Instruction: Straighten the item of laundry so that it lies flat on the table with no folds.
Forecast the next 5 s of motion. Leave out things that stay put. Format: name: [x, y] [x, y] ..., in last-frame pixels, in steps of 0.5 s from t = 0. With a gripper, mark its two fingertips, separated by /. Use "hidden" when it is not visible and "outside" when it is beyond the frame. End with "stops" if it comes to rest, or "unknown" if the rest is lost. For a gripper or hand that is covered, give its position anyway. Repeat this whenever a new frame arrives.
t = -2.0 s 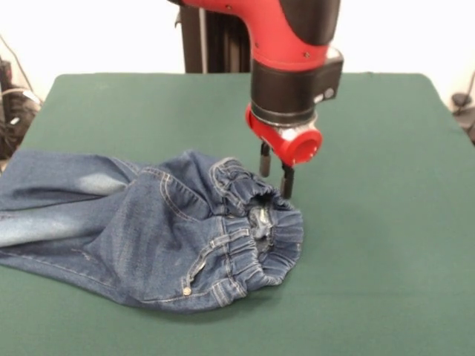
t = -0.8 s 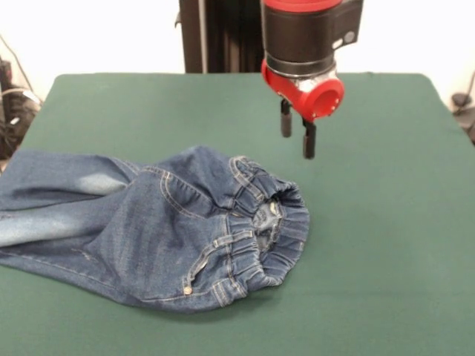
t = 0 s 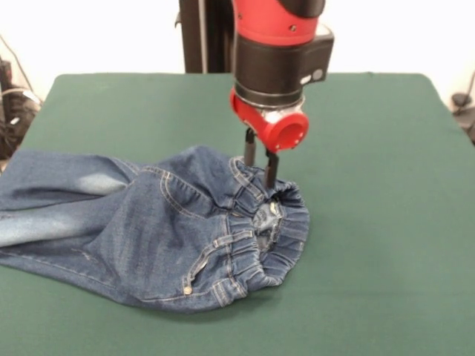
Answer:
blue jeans: [154, 225] [154, 225] [154, 225] [154, 225] [154, 225] [154, 225] [154, 225] [155, 225] [156, 226] [160, 228] [165, 229]
robot gripper: [249, 165]/[269, 187] [237, 185]/[255, 209] [241, 194]/[258, 219] [245, 196]/[260, 219] [250, 201]/[258, 212] [253, 202]/[259, 210] [254, 198]/[259, 206] [255, 197]/[260, 205] [261, 197]/[267, 205] [291, 189]/[297, 197] [308, 188]/[315, 195]

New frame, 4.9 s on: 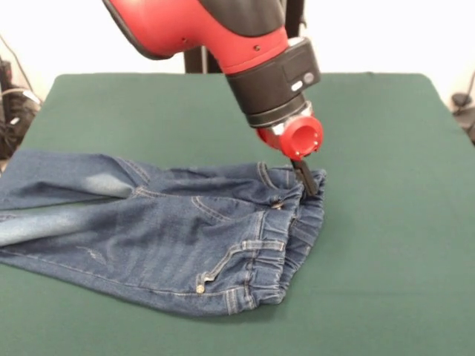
blue jeans: [164, 229] [170, 231] [173, 232] [174, 233] [178, 235] [190, 230] [202, 225] [218, 223] [237, 222] [248, 223] [250, 224]
robot gripper: [307, 187]/[314, 194] [320, 193]/[327, 201] [325, 201]/[333, 209] [328, 204]/[335, 211] [336, 200]/[344, 207] [366, 180]/[375, 186] [391, 163]/[402, 168] [423, 160]/[435, 165] [458, 159]/[467, 163] [466, 177]/[474, 182] [463, 192]/[474, 197]

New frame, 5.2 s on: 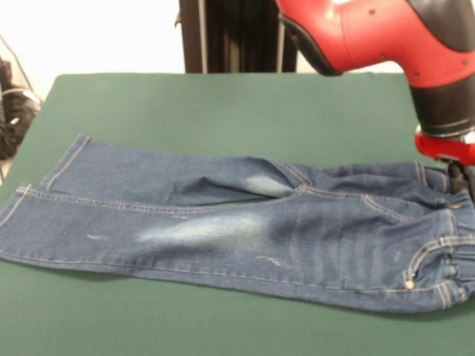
robot gripper: [462, 194]/[474, 200] [448, 191]/[474, 204] [437, 177]/[470, 189] [423, 142]/[457, 148] [419, 106]/[457, 106] [332, 82]/[360, 90] [259, 81]/[278, 94] [178, 99]/[188, 114] [113, 133]/[117, 150] [96, 160]/[98, 182] [91, 163]/[93, 185]

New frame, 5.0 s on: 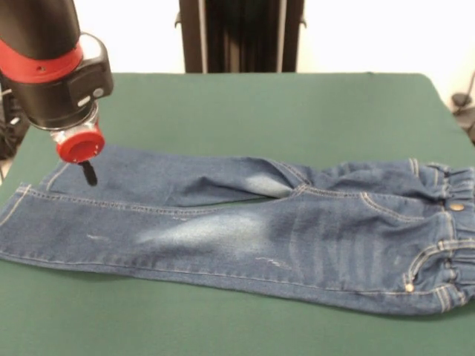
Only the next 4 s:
robot gripper: [91, 163]/[93, 185] [84, 153]/[84, 173] [72, 150]/[72, 170] [66, 153]/[68, 175] [67, 155]/[71, 181] [67, 157]/[72, 182] [68, 159]/[72, 181] [72, 170]/[74, 180] [73, 172]/[74, 179]

